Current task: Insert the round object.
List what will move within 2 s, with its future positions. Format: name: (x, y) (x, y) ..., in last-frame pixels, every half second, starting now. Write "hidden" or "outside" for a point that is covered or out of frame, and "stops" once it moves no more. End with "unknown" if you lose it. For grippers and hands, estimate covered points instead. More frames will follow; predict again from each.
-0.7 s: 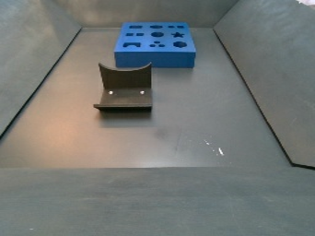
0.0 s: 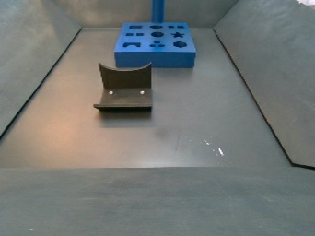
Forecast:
blue round peg: (158, 10) (160, 16) (158, 18) stops

